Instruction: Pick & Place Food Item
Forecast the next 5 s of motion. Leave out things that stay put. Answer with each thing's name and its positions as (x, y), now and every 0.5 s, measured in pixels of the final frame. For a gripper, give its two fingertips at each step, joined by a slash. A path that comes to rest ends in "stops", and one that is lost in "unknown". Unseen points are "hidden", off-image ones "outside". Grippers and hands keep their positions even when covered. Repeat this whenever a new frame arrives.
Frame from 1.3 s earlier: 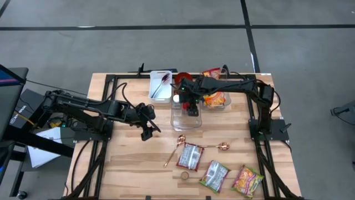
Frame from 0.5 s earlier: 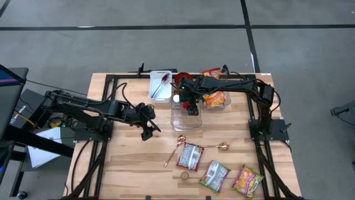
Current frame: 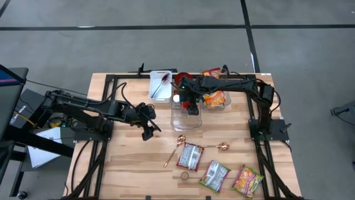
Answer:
robot's right gripper: (187, 109)/(187, 101) (187, 109)/(187, 101) (188, 108)/(188, 100) (189, 106)/(189, 99) (188, 106)/(189, 99) (187, 107)/(188, 100) (189, 111)/(190, 104) (189, 116)/(190, 109) (191, 112)/(193, 103) (192, 109)/(195, 99) (190, 103)/(195, 94)

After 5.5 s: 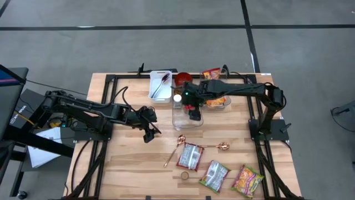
robot's left gripper: (157, 122)/(160, 132) (157, 121)/(160, 131) (157, 121)/(160, 131) (157, 121)/(160, 131) (157, 121)/(160, 131) (158, 123)/(159, 133) (159, 125)/(160, 136) (152, 141)/(152, 151) (165, 156)/(167, 165) (173, 145)/(178, 152) (171, 142)/(176, 149)
robot's right gripper: (189, 114)/(190, 103) (190, 117)/(189, 112) (189, 115)/(189, 113) (189, 111)/(189, 109) (190, 113)/(190, 111) (205, 100)/(206, 98) (220, 114)/(220, 112) (227, 116)/(229, 110) (229, 115)/(231, 108) (238, 111)/(239, 103) (242, 108)/(243, 101)

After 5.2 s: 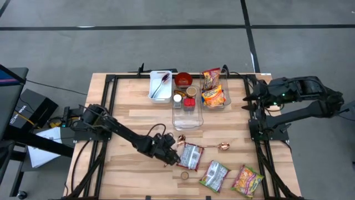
copper slotted spoon: (175, 149) (173, 148) (171, 146) (165, 148) (157, 151) (149, 144) (148, 117) (153, 92) (160, 81) stops
robot's left gripper: (171, 144)/(176, 151) (172, 143)/(176, 149) (168, 144)/(171, 147) (168, 146)/(168, 146) (161, 153)/(161, 153) (151, 144)/(151, 144) (150, 117)/(150, 117) (152, 85)/(152, 85) (161, 79)/(161, 79) (165, 78)/(165, 78) (164, 79)/(164, 79)
robot's right gripper: (242, 107)/(243, 100) (242, 107)/(243, 100) (242, 107)/(243, 100) (242, 107)/(243, 100) (242, 107)/(243, 100) (240, 105)/(242, 98) (238, 98)/(240, 91) (233, 94)/(236, 88) (224, 94)/(229, 89) stops

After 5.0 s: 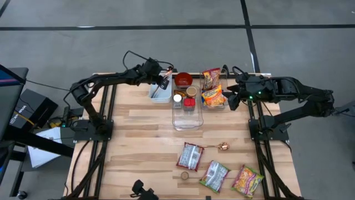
robot's left gripper: (164, 79)/(164, 79) (162, 81)/(162, 81) (162, 81)/(163, 81) (163, 73)/(167, 75) (169, 70)/(173, 73) (172, 75)/(174, 80) stops
robot's right gripper: (223, 93)/(227, 88) (223, 93)/(227, 88) (223, 93)/(227, 88) (223, 93)/(227, 88) (223, 93)/(227, 89) (228, 107)/(232, 102) (228, 133)/(233, 130) (228, 145)/(233, 143) (225, 147)/(230, 147) (226, 147)/(227, 147) (222, 147)/(222, 147)

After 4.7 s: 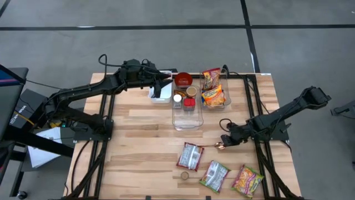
copper spoon: (210, 146) (210, 139) (210, 132) (201, 120) (191, 107) (181, 101) (177, 98) (176, 98) (176, 98) (176, 99) (173, 96)
robot's left gripper: (171, 76)/(173, 80) (171, 77)/(173, 82) (174, 87)/(174, 93) (178, 100)/(177, 108) (178, 100)/(178, 108) (176, 101)/(177, 108) (176, 100)/(177, 105) (175, 100)/(176, 104) (175, 100)/(176, 103) (175, 101)/(175, 101) (173, 103)/(173, 103)
robot's right gripper: (224, 146)/(224, 146) (223, 147)/(223, 147) (227, 133)/(227, 133) (222, 113)/(222, 113) (209, 102)/(209, 102) (190, 95)/(190, 95) (191, 92)/(191, 92) (190, 91)/(190, 91) (190, 91)/(190, 91) (190, 92)/(190, 92) (188, 95)/(190, 89)

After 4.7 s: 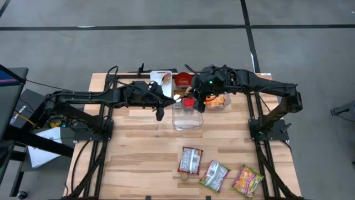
copper spoon: (176, 99) (171, 93) (166, 87) (163, 82) (161, 82) (160, 81) (160, 81) (162, 83) stops
robot's left gripper: (175, 102)/(175, 102) (168, 102)/(168, 102) (158, 83)/(158, 83) (163, 81)/(164, 81) (163, 80)/(163, 80) (160, 79)/(160, 79) (160, 79)/(161, 79) (162, 82)/(162, 82) (162, 83)/(162, 83) (161, 80)/(164, 82) (162, 75)/(166, 78)
robot's right gripper: (188, 94)/(189, 91) (192, 94)/(195, 86) (204, 88)/(207, 81) (218, 87)/(222, 80) (224, 87)/(229, 81) stops

